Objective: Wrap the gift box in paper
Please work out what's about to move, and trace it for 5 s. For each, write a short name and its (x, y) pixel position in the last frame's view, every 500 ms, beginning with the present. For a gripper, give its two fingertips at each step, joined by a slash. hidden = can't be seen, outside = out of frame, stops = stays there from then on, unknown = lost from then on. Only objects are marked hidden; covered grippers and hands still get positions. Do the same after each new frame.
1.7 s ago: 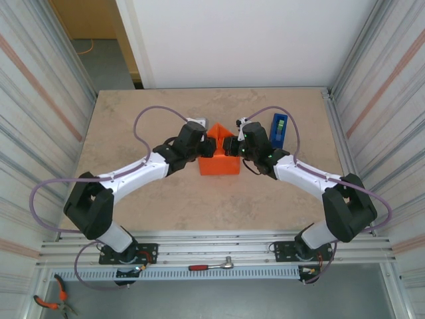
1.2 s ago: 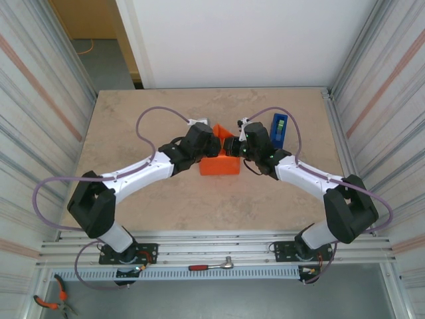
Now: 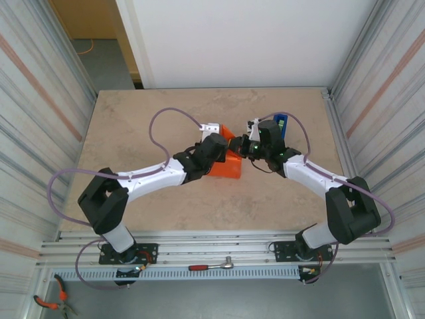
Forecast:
robot's right gripper: (227, 145)/(227, 145) (233, 145)/(233, 146) (232, 148)/(232, 148) (232, 149)/(232, 149) (232, 150)/(232, 150) (232, 149)/(232, 149) (243, 135)/(243, 136) (237, 122)/(237, 122) (221, 137)/(221, 137) (226, 139)/(227, 140) (231, 143)/(231, 143)

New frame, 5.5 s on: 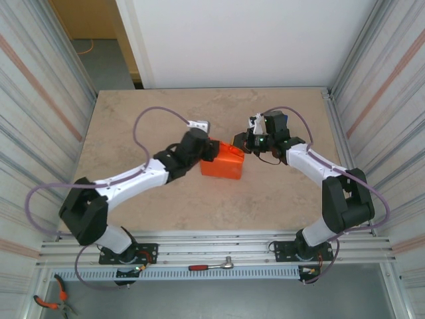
robot's left gripper: (204, 142)/(216, 143) (193, 126)/(203, 124) (208, 128)/(217, 128) (188, 132)/(199, 132) (209, 145)/(219, 147) (209, 143)/(220, 145) (210, 143)/(220, 145) (210, 143)/(220, 145) (211, 144)/(222, 145) stops
robot's right gripper: (231, 144)/(231, 144) (231, 144)/(231, 144) (231, 144)/(231, 144) (231, 144)/(231, 144) (234, 142)/(234, 142) (242, 136)/(243, 137) (243, 135)/(243, 136) (231, 144)/(231, 144) (231, 145)/(231, 145) (232, 143)/(232, 144) (238, 142)/(238, 142)

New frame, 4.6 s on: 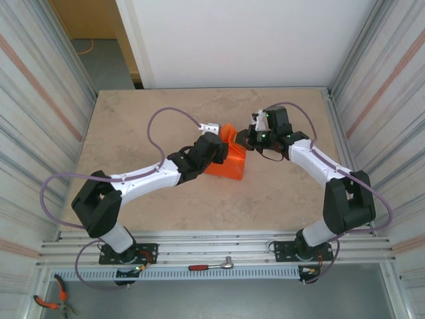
robot's left gripper: (212, 144)/(224, 146) (212, 144)/(225, 144) (212, 145)/(226, 145) (213, 142)/(227, 144) (213, 143)/(227, 145) (212, 142)/(227, 144) (212, 143)/(227, 145) (212, 143)/(227, 146) (212, 144)/(227, 146) (209, 143)/(224, 146) (207, 118)/(220, 119)
robot's right gripper: (234, 140)/(234, 140) (236, 144)/(237, 145) (232, 148)/(232, 148) (234, 145)/(234, 145) (242, 115)/(243, 116) (221, 129)/(222, 129) (222, 139)/(222, 139) (225, 138)/(225, 139) (233, 142)/(234, 142) stops

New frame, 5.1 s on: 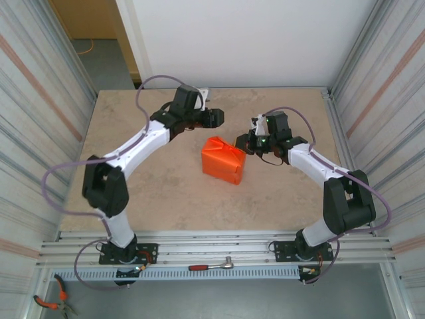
robot's left gripper: (211, 117)/(222, 117) (222, 129)/(227, 131) (225, 142)/(228, 144) (222, 146)/(225, 148) (220, 148)/(222, 150) (219, 147)/(222, 149) (218, 146)/(220, 148) (217, 147)/(219, 148) (217, 147)/(219, 148) (217, 147)/(218, 148) (215, 143)/(217, 144)
robot's right gripper: (233, 145)/(233, 145) (233, 145)/(233, 145) (233, 145)/(234, 145) (233, 145)/(233, 146) (233, 145)/(234, 145) (230, 151)/(231, 151) (228, 179)/(229, 179) (235, 165)/(235, 165) (235, 146)/(235, 146) (226, 151)/(226, 151) (225, 150)/(225, 150)

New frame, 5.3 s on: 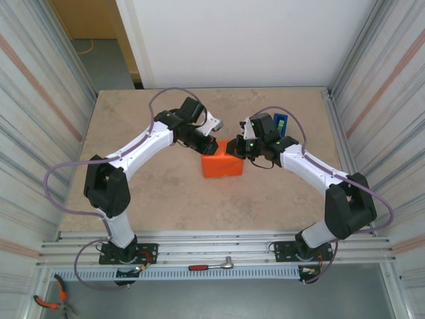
robot's right gripper: (225, 150)/(225, 150) (232, 144)/(232, 144) (276, 130)/(280, 136) (294, 139)/(298, 148) (289, 138)/(293, 146) (281, 131)/(284, 138) (280, 131)/(282, 137) (279, 132)/(281, 136) stops

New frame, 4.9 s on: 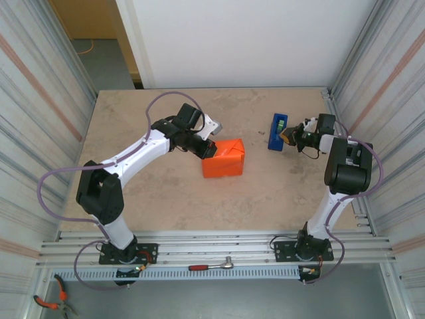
robot's right gripper: (280, 134)/(280, 134) (279, 130)/(279, 130) (278, 129)/(279, 129) (278, 139)/(278, 140) (278, 145)/(278, 145) (275, 146)/(275, 147) (270, 150)/(270, 151) (259, 138)/(259, 138) (229, 147)/(230, 147) (224, 148)/(224, 148) (224, 150)/(225, 151)

